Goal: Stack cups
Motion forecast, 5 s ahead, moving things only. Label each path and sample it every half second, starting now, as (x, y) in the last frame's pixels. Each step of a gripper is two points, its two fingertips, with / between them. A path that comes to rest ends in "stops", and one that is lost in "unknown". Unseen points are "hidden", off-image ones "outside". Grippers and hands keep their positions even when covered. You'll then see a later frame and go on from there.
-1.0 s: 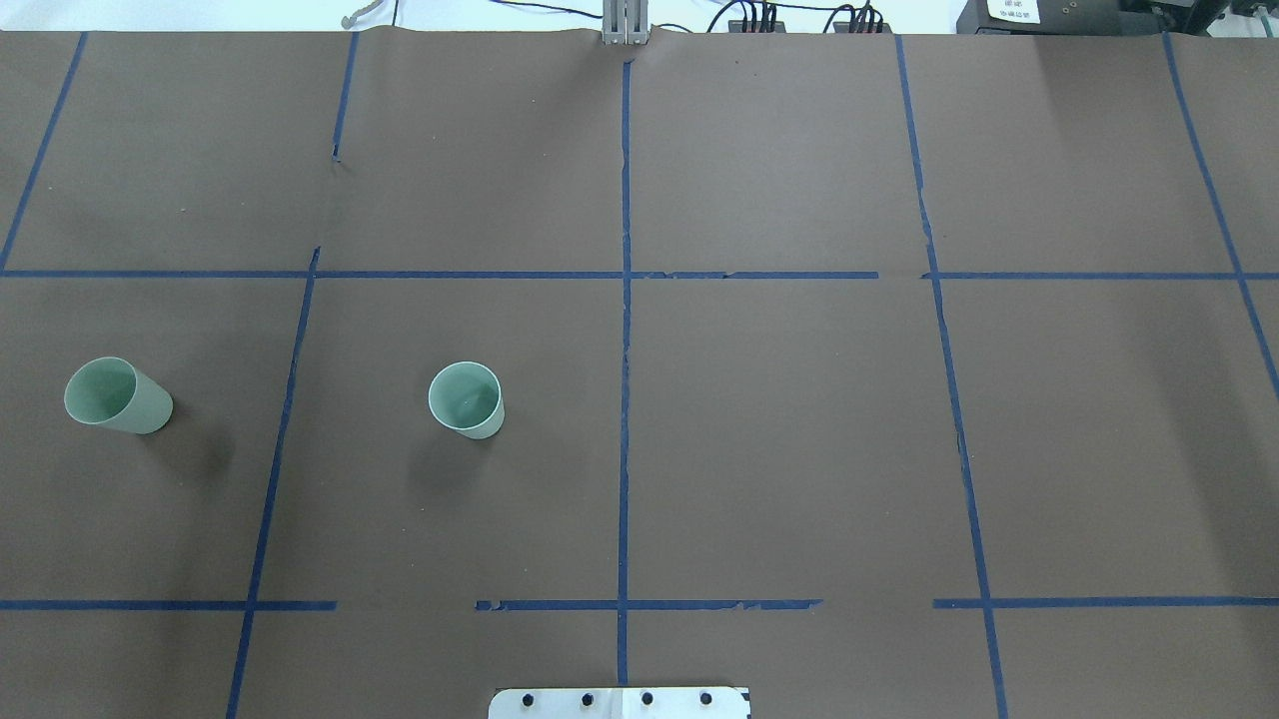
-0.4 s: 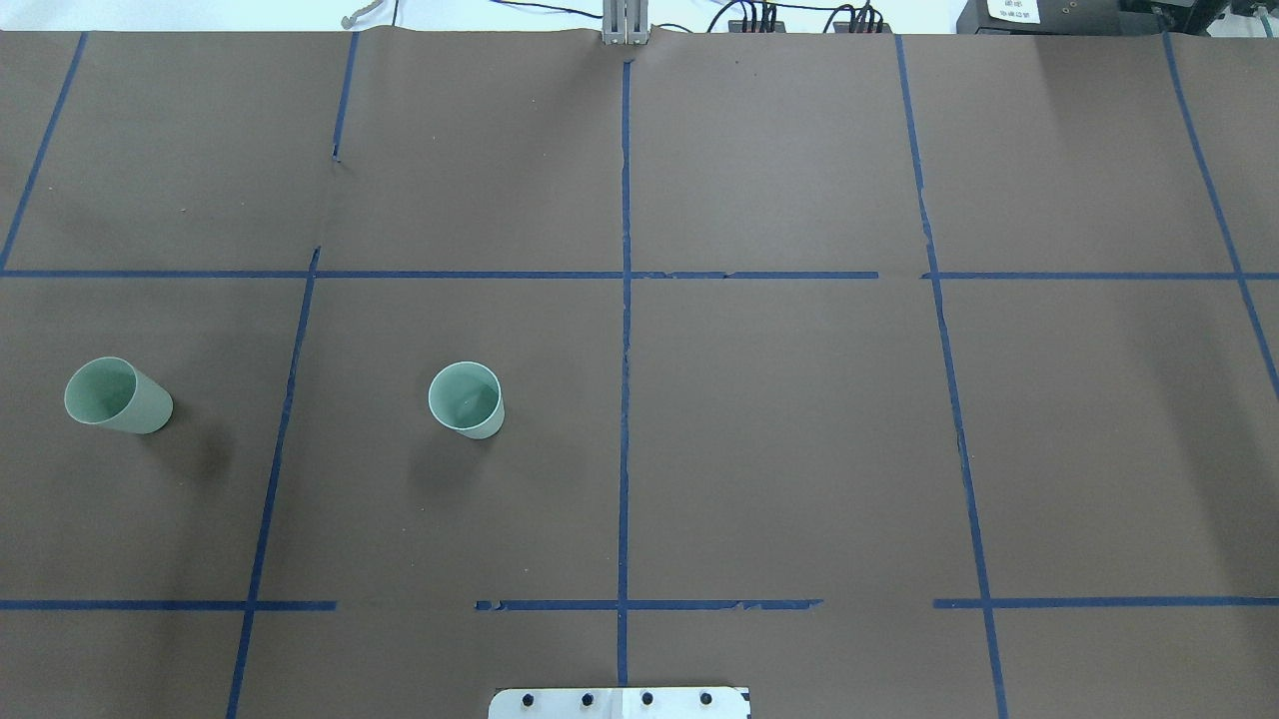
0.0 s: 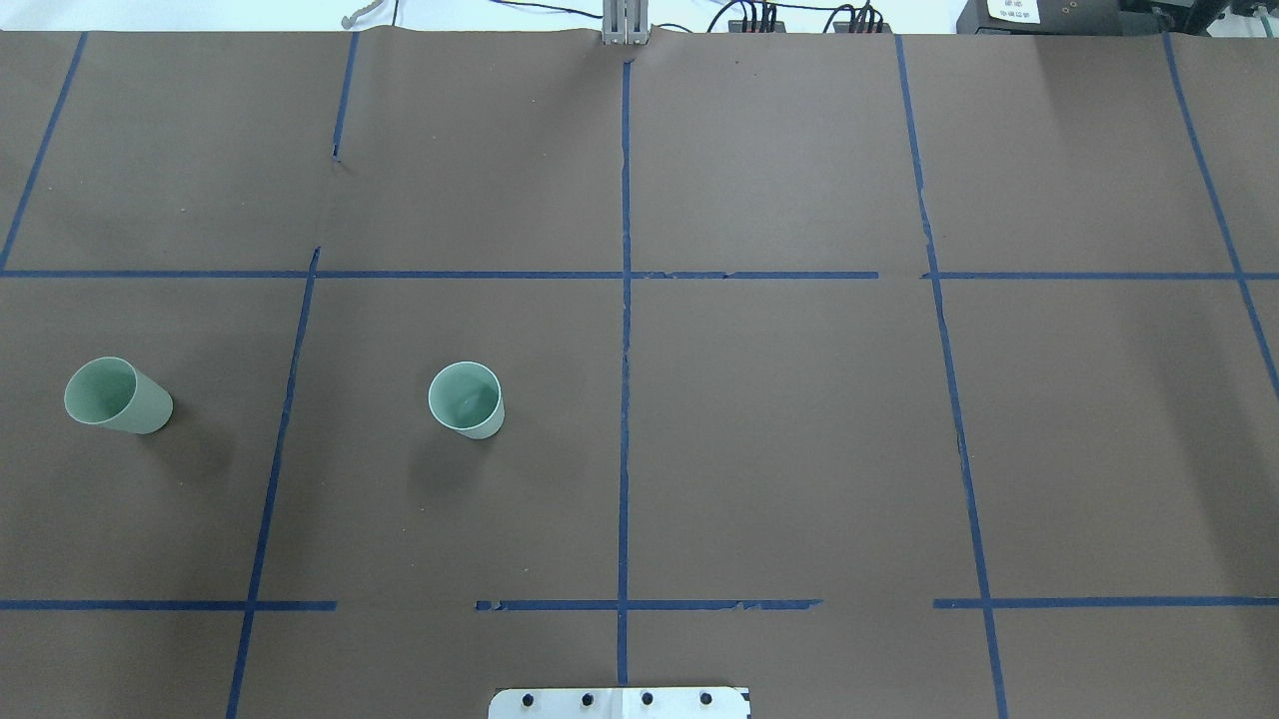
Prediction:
mint green cup: (118, 395) (118, 395) (118, 395) (118, 395) (121, 392) (151, 358) (255, 332) (408, 328) (452, 360) (458, 382) (462, 395)
black robot gripper: outside outside (40, 349)/(2, 355) (104, 382)/(24, 389) (91, 389)/(59, 392) (114, 360)/(100, 362) (219, 337)/(206, 341) (376, 337)/(364, 343) (422, 371)/(410, 379) (428, 389)/(416, 397) (438, 369)/(367, 400)

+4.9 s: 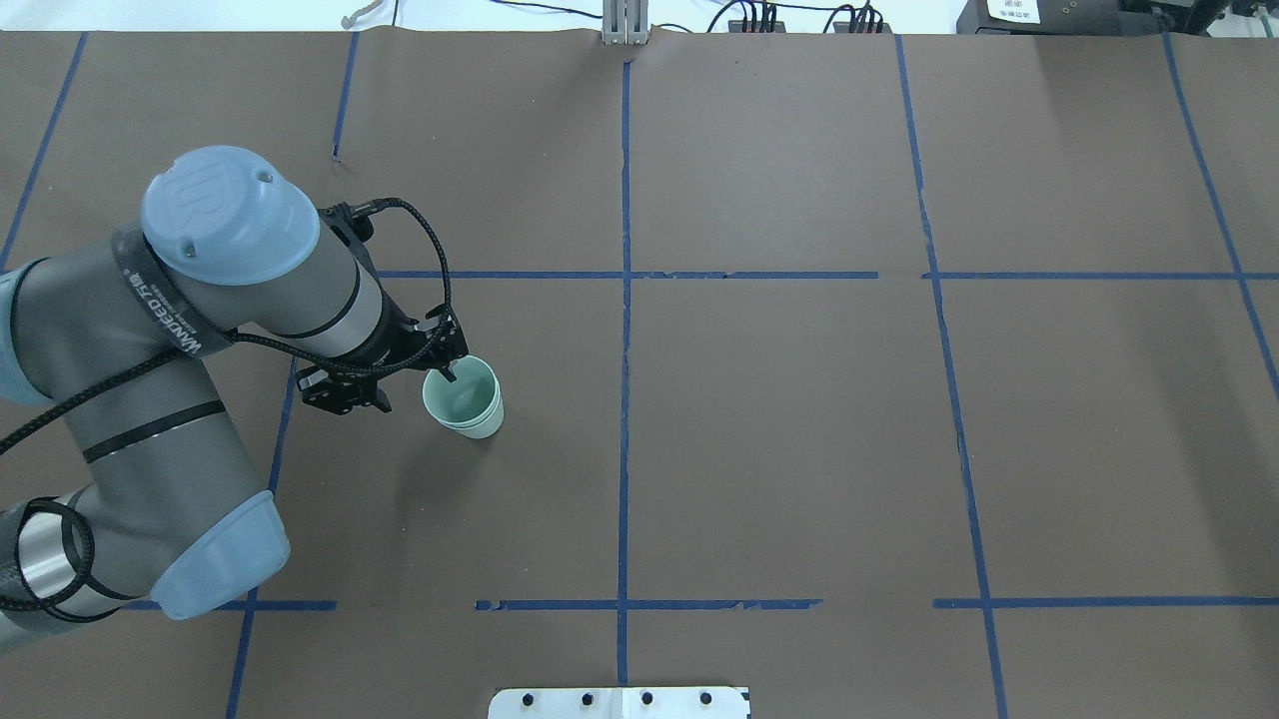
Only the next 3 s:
black robot gripper: (452, 377)/(386, 409) (375, 332)/(281, 356) (148, 296)/(48, 288) outside outside outside outside

